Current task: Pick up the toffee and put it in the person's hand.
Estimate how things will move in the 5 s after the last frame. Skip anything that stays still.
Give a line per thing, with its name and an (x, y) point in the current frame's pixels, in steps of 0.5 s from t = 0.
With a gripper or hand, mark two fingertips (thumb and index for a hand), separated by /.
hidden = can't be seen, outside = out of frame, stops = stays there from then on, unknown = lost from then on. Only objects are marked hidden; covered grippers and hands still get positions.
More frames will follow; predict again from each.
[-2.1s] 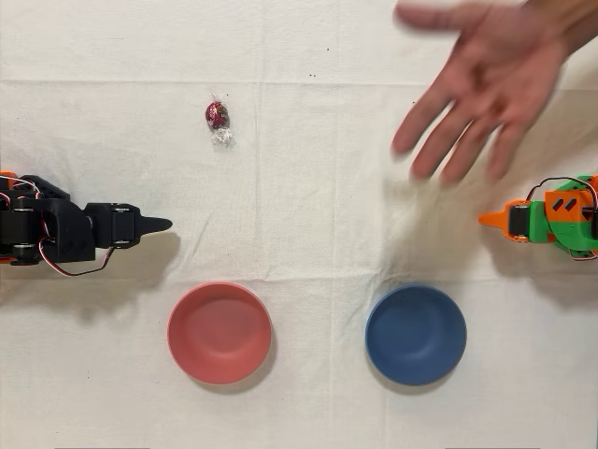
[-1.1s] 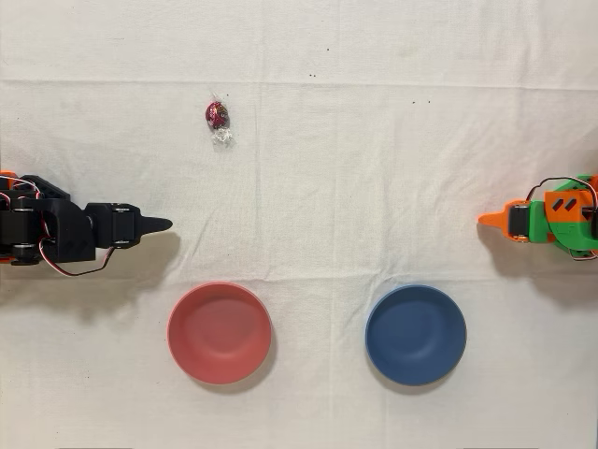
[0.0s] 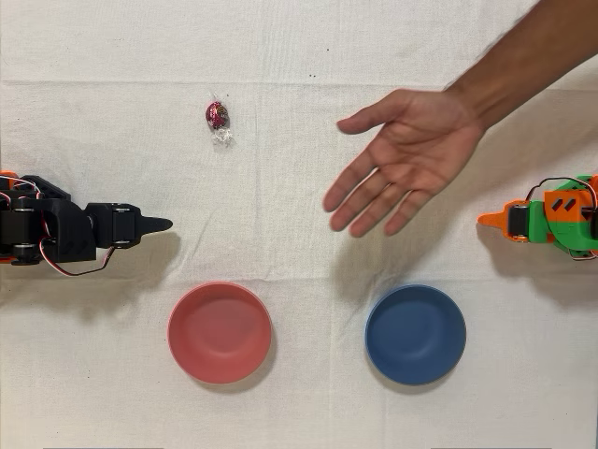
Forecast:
person's hand: (338, 125)/(327, 209) (331, 140)/(317, 218) (330, 128)/(315, 214) (324, 141)/(306, 226) (313, 152)/(301, 234) (315, 148)/(304, 231) (312, 147)/(299, 232) (308, 146)/(294, 231) (304, 143)/(295, 227) (300, 140)/(295, 223) (297, 137)/(293, 221)
gripper: (165, 222)/(165, 222) (167, 223)/(167, 223) (172, 225)/(172, 225) (201, 213)/(213, 210) (211, 155)/(230, 144) (210, 141)/(235, 124) (208, 122)/(232, 102) (211, 121)/(235, 100) (209, 123)/(233, 102) (204, 127)/(229, 108) (211, 124)/(236, 104)

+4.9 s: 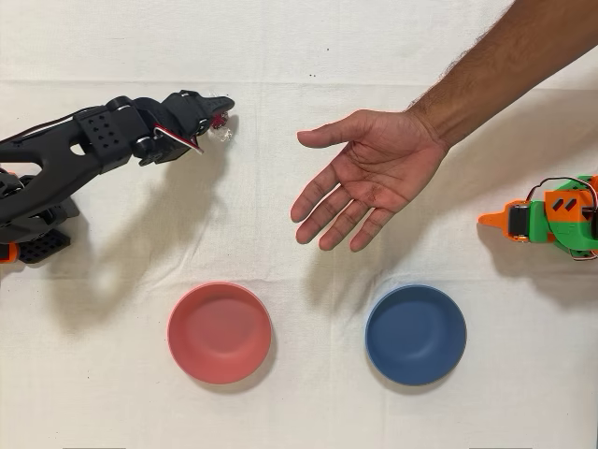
red wrapped toffee: (218, 118) (221, 118) (224, 116) (231, 115) (238, 113) (270, 150) stops
person's hand: (298, 137)/(293, 220) (293, 139)/(291, 222) (290, 142)/(286, 223) (292, 150)/(284, 225) (293, 158)/(281, 226) (314, 178)/(285, 235) (323, 180)/(290, 235) (330, 179)/(293, 232) stops
gripper: (207, 127)/(232, 107) (212, 121)/(233, 104) (212, 120)/(224, 108) (215, 118)/(225, 107) (227, 110)/(236, 100) (250, 112)/(253, 107) (241, 127)/(246, 122) (253, 132)/(263, 122) (263, 145)/(279, 128) (269, 153)/(284, 135) (270, 155)/(285, 136)

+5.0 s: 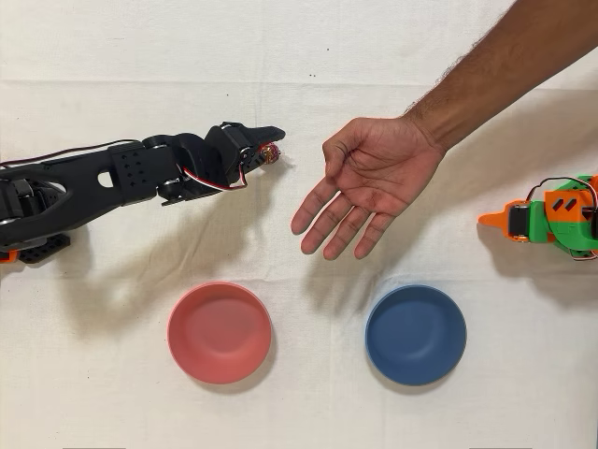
red wrapped toffee: (269, 153) (269, 152) (271, 149) (273, 146) (274, 143) (275, 141) (276, 139) (277, 137) (286, 155) (301, 175) (330, 170)
person's hand: (332, 177)/(294, 232) (332, 179)/(295, 234) (329, 176)/(292, 232) (329, 177)/(292, 232) (328, 173)/(291, 228) (328, 171)/(292, 226) (334, 174)/(296, 229) (339, 178)/(301, 231) (334, 174)/(300, 231) (311, 162)/(287, 229) (305, 146)/(277, 226)
gripper: (270, 155)/(285, 137) (264, 158)/(280, 140) (265, 159)/(279, 141) (270, 156)/(285, 139) (267, 148)/(277, 132) (268, 147)/(276, 133) (272, 145)/(279, 132) (277, 137)/(284, 123) (279, 157)/(287, 144) (299, 178)/(305, 164) (327, 175)/(334, 161)

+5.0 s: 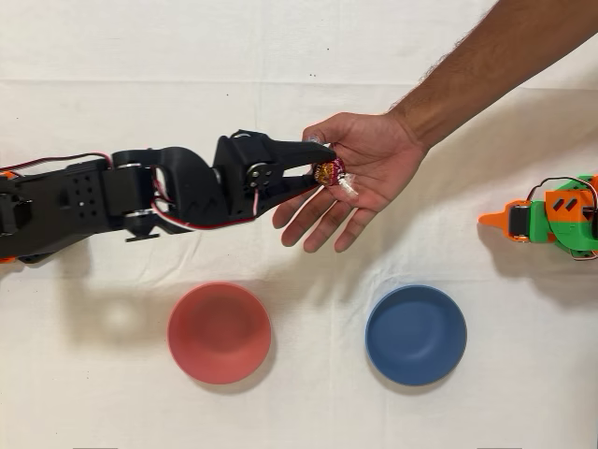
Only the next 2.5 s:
red wrapped toffee: (330, 170) (336, 169) (328, 171) (341, 166) (376, 154) hidden
person's hand: (305, 146)/(277, 226) (298, 147)/(267, 227) (297, 146)/(266, 226) (320, 141)/(293, 213) (356, 138)/(334, 198) outside
gripper: (327, 175)/(334, 161) (335, 174)/(341, 160) (328, 176)/(337, 161) (323, 177)/(336, 157) (273, 217)/(279, 210) (148, 262)/(148, 262)

